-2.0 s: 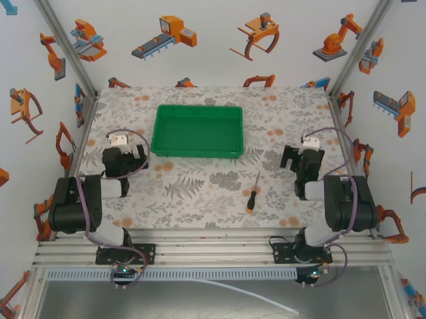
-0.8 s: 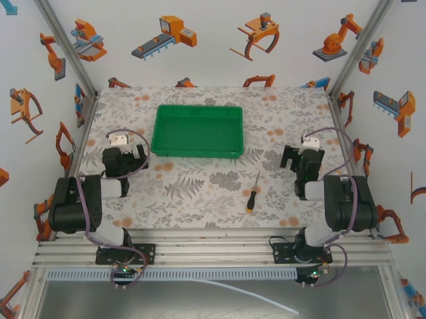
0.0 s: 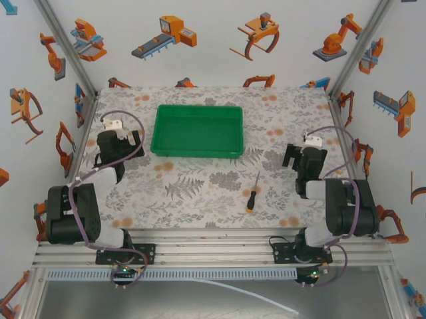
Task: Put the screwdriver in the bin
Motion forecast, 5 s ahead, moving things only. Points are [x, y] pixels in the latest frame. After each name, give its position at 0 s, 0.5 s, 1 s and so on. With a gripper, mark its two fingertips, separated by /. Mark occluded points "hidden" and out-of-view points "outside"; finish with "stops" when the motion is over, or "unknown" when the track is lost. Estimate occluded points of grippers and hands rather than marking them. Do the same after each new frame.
black and orange screwdriver: [253, 194] [253, 194] [253, 194] [253, 194] [253, 194] [253, 194] [254, 194] [257, 193] [262, 188] [261, 177] [245, 157]
left gripper: [135, 131]/[106, 136] [134, 129]/[104, 133] [135, 133]/[104, 134] [136, 137]/[104, 136] [136, 136]/[104, 135] [136, 136]/[104, 135] [137, 136]/[104, 135] [137, 136]/[104, 135] [137, 136]/[104, 135] [137, 137]/[104, 136] [136, 141]/[103, 140]
right gripper: [284, 166]/[317, 171] [279, 167]/[311, 173] [262, 183]/[293, 189] [246, 198]/[276, 203] [242, 203]/[268, 207] [243, 203]/[266, 208] [248, 203]/[260, 206] [252, 203]/[260, 205] [256, 199]/[265, 201] [255, 188]/[264, 189] [241, 167]/[250, 168]

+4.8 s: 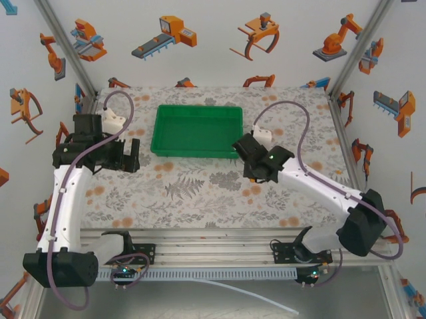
black and orange screwdriver: [254, 164] [233, 147] [216, 133] [217, 135] stops
left gripper: [136, 139]/[102, 138] [137, 145]/[103, 142] [138, 150]/[103, 146] [138, 150]/[103, 146] [139, 146]/[105, 143] [142, 140]/[108, 139] [148, 134]/[116, 133] [151, 124]/[120, 125] [139, 120]/[109, 124] [128, 130]/[100, 138] [131, 138]/[103, 145]
right gripper: [248, 175]/[258, 175] [229, 156]/[238, 156] [214, 141]/[222, 141] [214, 143]/[222, 142] [212, 143]/[225, 142] [211, 139]/[233, 138] [225, 130]/[252, 130] [256, 155]/[287, 156] [277, 169]/[312, 176] [289, 171]/[324, 182] [288, 169]/[321, 180]

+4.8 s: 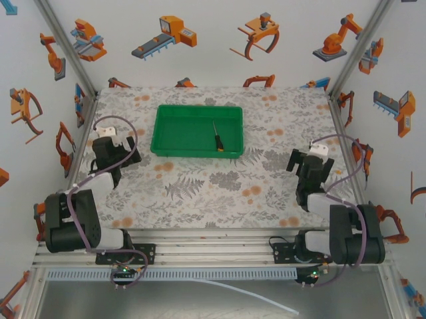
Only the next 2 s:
left gripper: [129, 137]/[102, 145] [133, 140]/[106, 146] [138, 143]/[110, 148] stops
right gripper: [289, 170]/[322, 181] [287, 168]/[320, 177] [285, 166]/[318, 173] stops

